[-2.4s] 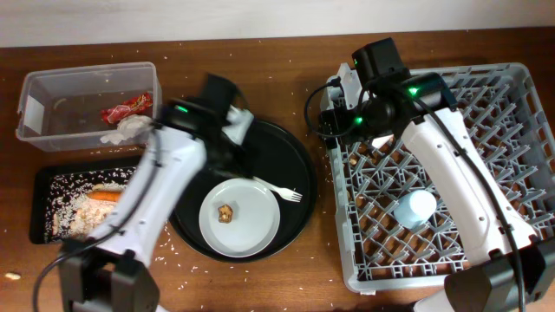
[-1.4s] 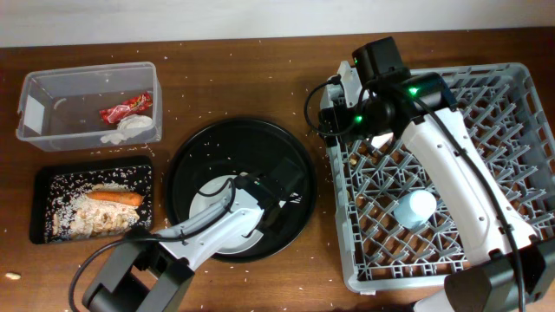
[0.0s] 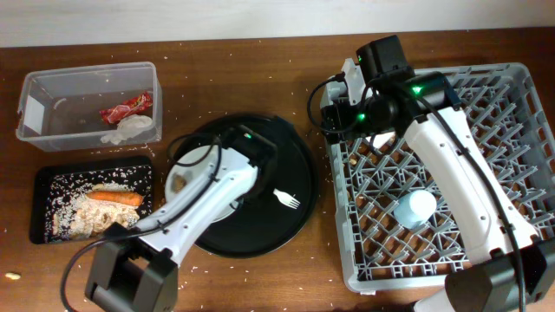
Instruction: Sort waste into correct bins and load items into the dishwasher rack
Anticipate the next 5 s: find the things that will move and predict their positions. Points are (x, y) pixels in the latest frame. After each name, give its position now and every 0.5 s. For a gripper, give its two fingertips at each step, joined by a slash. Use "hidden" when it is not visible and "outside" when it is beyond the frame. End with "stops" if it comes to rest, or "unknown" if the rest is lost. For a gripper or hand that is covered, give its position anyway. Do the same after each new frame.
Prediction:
grey plate: (205, 184) (170, 173) (135, 161) (138, 153) (199, 175) (227, 194) (227, 193) (228, 194) (229, 196) (301, 141) (366, 112)
brown food scrap: (179, 183) (137, 196) (96, 209) (80, 214) hidden (80, 214) hidden hidden hidden hidden hidden
robot's left gripper: (244, 196)/(244, 196) (179, 169)/(179, 169) (121, 142)/(121, 142) (138, 141)/(138, 141) (228, 178)/(228, 178) (236, 179)/(258, 185) (145, 117)/(178, 107) (140, 118)/(173, 108) (134, 119)/(177, 107) stops
robot's right gripper: (324, 129)/(362, 121) (324, 129)/(362, 121) (325, 131)/(363, 123) (325, 131)/(363, 123) (325, 131)/(363, 123) (323, 130)/(361, 122) (254, 176)/(282, 172) (254, 193)/(271, 191) (261, 192)/(261, 192) (365, 122)/(365, 122) (436, 124)/(437, 124)

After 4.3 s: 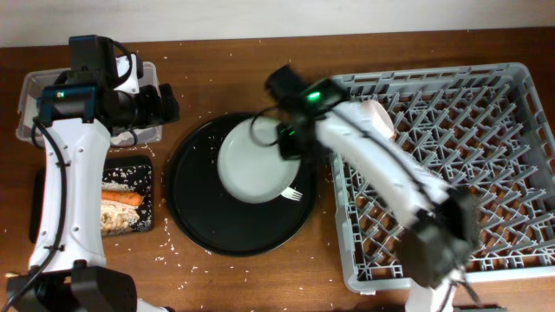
grey plate: (258, 160) (366, 112) hidden (449, 119) (433, 114) (432, 116) (432, 124) (428, 127) stops
robot's right gripper: (300, 151)/(300, 151) (413, 121)/(413, 121) (477, 122)/(477, 123) (473, 141)/(473, 141) (468, 120)/(469, 120) (485, 100)/(485, 100) (454, 108)/(497, 99) (318, 121)/(352, 98) (263, 196)/(277, 177) (276, 193)/(279, 189) (275, 201)/(284, 193)

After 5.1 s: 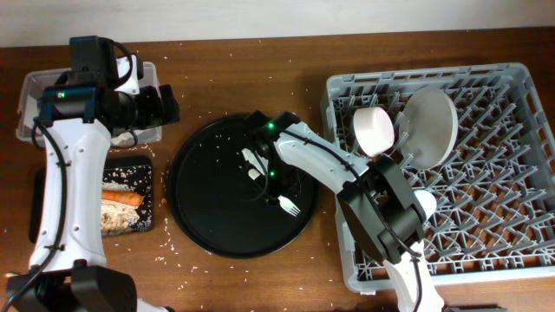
white plastic fork: (274, 192) (272, 194) (270, 196) (265, 196) (259, 197) (258, 194) (258, 192) (259, 194) (264, 192) (301, 166) (339, 140)
robot's right gripper: (271, 205)/(287, 191) (280, 197)/(282, 196) (263, 184)/(276, 175) (268, 224)/(284, 217) (255, 213)/(276, 205) (261, 203)/(262, 202) (264, 190)/(272, 188) (259, 214)/(269, 210) (266, 205)/(269, 204) (327, 134)/(330, 133) (350, 126)/(364, 122)

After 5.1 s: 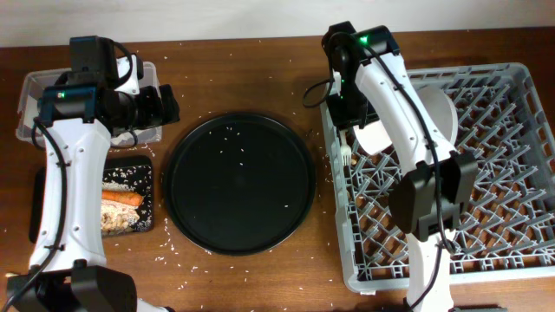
robot's left gripper: (134, 120)/(177, 108) (134, 120)/(177, 108) (134, 120)/(177, 108) (134, 120)/(177, 108) (134, 120)/(177, 108) (134, 120)/(177, 108) (134, 120)/(177, 108) (134, 120)/(177, 108) (141, 117)/(190, 126) (138, 191)/(188, 194) (139, 198)/(187, 200)
robot's right gripper: (346, 128)/(361, 124) (315, 119)/(365, 108) (311, 96)/(361, 83) (359, 47)/(418, 31) (393, 137)/(447, 128) (380, 186)/(427, 179) (377, 192)/(422, 185) stops

